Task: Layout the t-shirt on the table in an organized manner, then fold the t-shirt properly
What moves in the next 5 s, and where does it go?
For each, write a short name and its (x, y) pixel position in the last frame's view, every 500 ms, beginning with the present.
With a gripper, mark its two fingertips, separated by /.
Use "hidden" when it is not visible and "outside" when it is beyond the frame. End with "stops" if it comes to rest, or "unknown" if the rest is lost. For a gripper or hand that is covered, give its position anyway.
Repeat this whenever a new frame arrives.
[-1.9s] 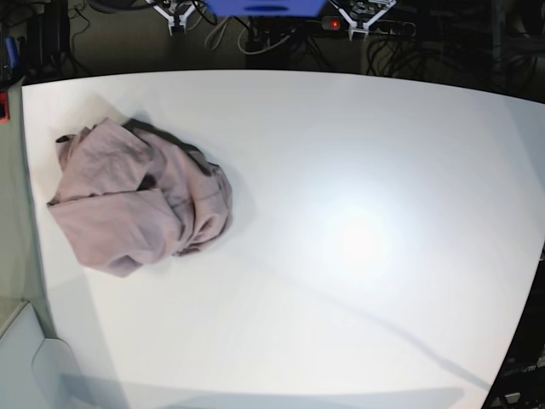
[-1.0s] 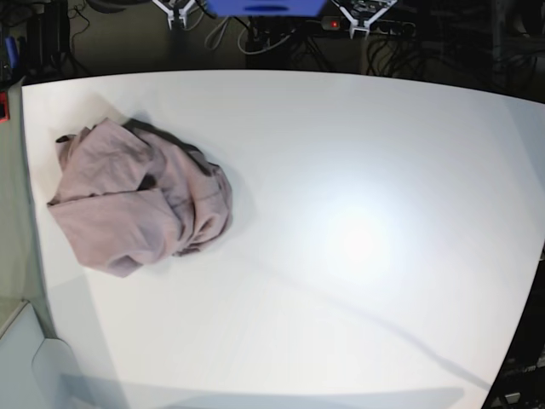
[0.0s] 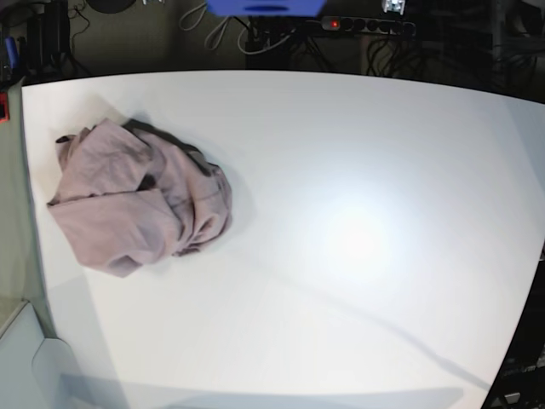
mauve t-shirt: (139, 197) (139, 197) (139, 197) (139, 197) (139, 197) (139, 197) (138, 202) (138, 221) (153, 281) (191, 319) (233, 307)
robot's left gripper: outside (450, 67)/(450, 67) (466, 88)/(464, 88) (499, 104)/(475, 113) (508, 107)/(485, 118) (506, 105)/(484, 116) (504, 102)/(481, 113) (504, 103)/(482, 114) (518, 101)/(496, 113) (537, 103)/(521, 109) (537, 110)/(521, 115)
robot's right gripper: outside (122, 56)/(121, 56) (125, 136)/(119, 136) (145, 207)/(117, 210) (162, 194)/(136, 198) (162, 195)/(137, 198) (148, 212)/(147, 212) (128, 297)/(126, 297) outside outside outside

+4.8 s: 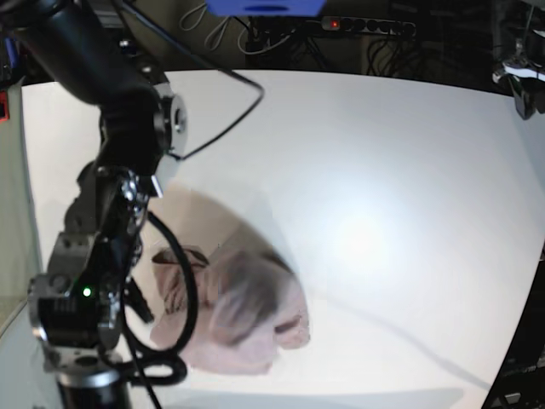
mauve t-shirt: (232, 311) (235, 300) (237, 296) (237, 296) (237, 296) (237, 295) (219, 288) (190, 276) (187, 268) stops
robot's left gripper: (538, 111)/(522, 116) (528, 112)/(513, 117) (535, 105)/(520, 111) (543, 97)/(531, 103) outside/(531, 104) outside/(532, 105) outside/(534, 123) outside/(542, 160) (498, 246)/(464, 254) (343, 298)/(309, 296) (304, 304)/(273, 308)
robot's right gripper: outside (190, 326)/(184, 326) (306, 278)/(276, 292) (284, 277)/(256, 289) (277, 270)/(250, 282) (256, 280)/(255, 281) (147, 323)/(146, 323) (81, 157)/(80, 157) (84, 153)/(68, 147) (79, 159)/(55, 152) (80, 136)/(57, 129)

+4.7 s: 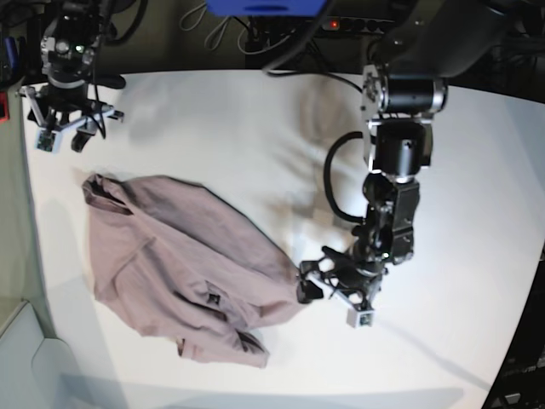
mauve t-shirt: (187, 268) (187, 268) (187, 268) (187, 268) (242, 258) (309, 226) (353, 197) (353, 196) (353, 196) (346, 198) (314, 225)
robot's left gripper: (331, 297)/(299, 299) (305, 300)/(273, 304) (325, 283)/(293, 286) (298, 280)/(297, 280) (339, 281)/(338, 282) (470, 204)/(469, 204) (472, 148)/(471, 148) (468, 130)/(467, 130) (468, 131)/(467, 131) (468, 131)/(467, 131) (465, 127)/(464, 127)
robot's right gripper: (79, 148)/(56, 141) (80, 136)/(57, 129) (80, 136)/(57, 129) (81, 130)/(58, 124) (81, 131)/(58, 124) (102, 168)/(78, 162) (244, 208)/(202, 215) (273, 249)/(235, 255) (277, 242)/(243, 249) (234, 243)/(232, 243) (132, 291)/(130, 290)

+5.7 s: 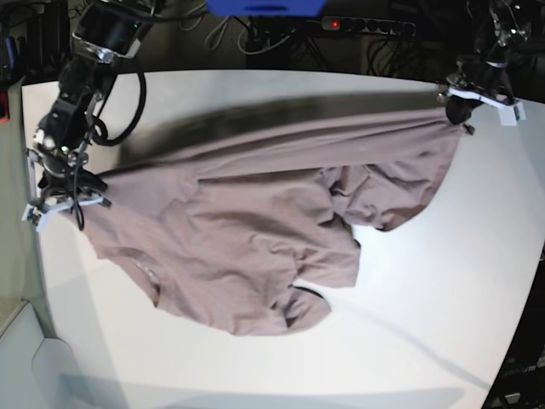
mauve t-shirt: (259, 213) (254, 211) (249, 204) (248, 205) (248, 206) (247, 206) (268, 204) (288, 202) (296, 201) stops
robot's left gripper: (456, 121)/(455, 121) (455, 124)/(450, 126) (492, 141)/(469, 151) (424, 211)/(394, 214) (383, 216)/(354, 213) (383, 214)/(382, 214) (470, 201)/(469, 201) (476, 184)/(475, 184) (482, 184)/(481, 184) (477, 178)/(476, 178) (492, 173)/(491, 173)
robot's right gripper: (65, 204)/(64, 203) (61, 193)/(60, 192) (73, 188)/(72, 188) (69, 177)/(68, 176) (66, 180)/(65, 179) (72, 184)/(70, 183) (83, 182)/(70, 178) (102, 241)/(87, 239) (162, 294)/(131, 293) (179, 293)/(145, 292) (172, 285)/(170, 286)

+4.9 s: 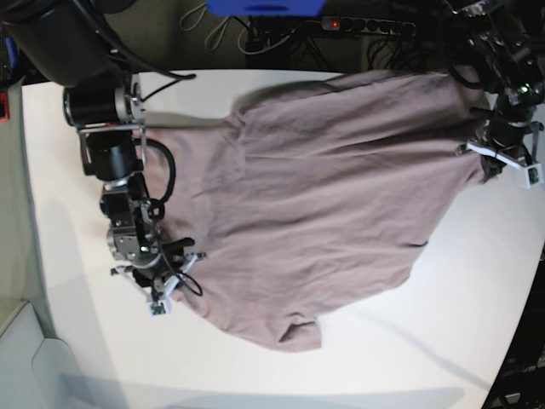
mauve t-shirt: (298, 200) (291, 193) (259, 197) (243, 203) (237, 203) (235, 203) (234, 203) (236, 201) (246, 200) (258, 198) (269, 217)
robot's left gripper: (488, 174)/(487, 175) (508, 170)/(508, 170) (435, 174)/(434, 174) (287, 141)/(286, 140) (284, 84)/(283, 83) (277, 100)/(272, 93) (310, 150)/(281, 122) (394, 153)/(364, 153) (367, 159)/(358, 158) (405, 184)/(402, 184) (465, 252)/(462, 252)
robot's right gripper: (181, 285)/(165, 287) (117, 287)/(116, 286) (95, 260)/(93, 259) (95, 260)/(93, 260) (100, 261)/(98, 261) (100, 259)/(98, 259) (99, 259)/(98, 258) (103, 259)/(101, 259) stops

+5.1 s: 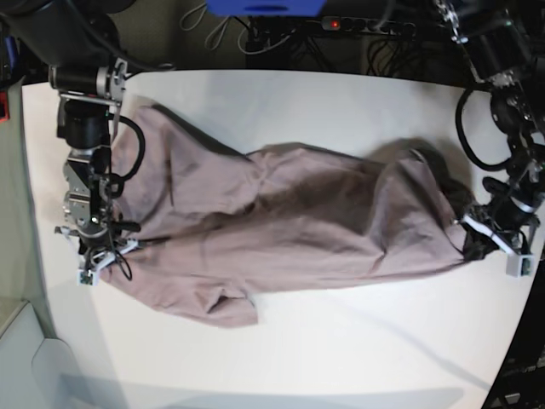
mauve t-shirt: (271, 223) (267, 222) (262, 222) (261, 222) (261, 222) (261, 221) (261, 216) stops
robot's left gripper: (470, 259)/(468, 259) (454, 267)/(441, 268) (485, 200)/(471, 202) (474, 201)/(461, 204) (475, 226)/(463, 230) (457, 209)/(448, 211) (459, 187)/(450, 189) (457, 184)/(449, 186) (447, 177)/(438, 178) (445, 171)/(436, 173) (445, 154)/(436, 155)
robot's right gripper: (107, 259)/(105, 258) (108, 251)/(94, 249) (119, 240)/(101, 237) (237, 197)/(218, 203) (288, 187)/(259, 200) (348, 171)/(312, 196) (386, 155)/(357, 186) (385, 172)/(366, 193) (382, 171)/(367, 189) (395, 202)/(394, 203) (378, 311)/(377, 313)

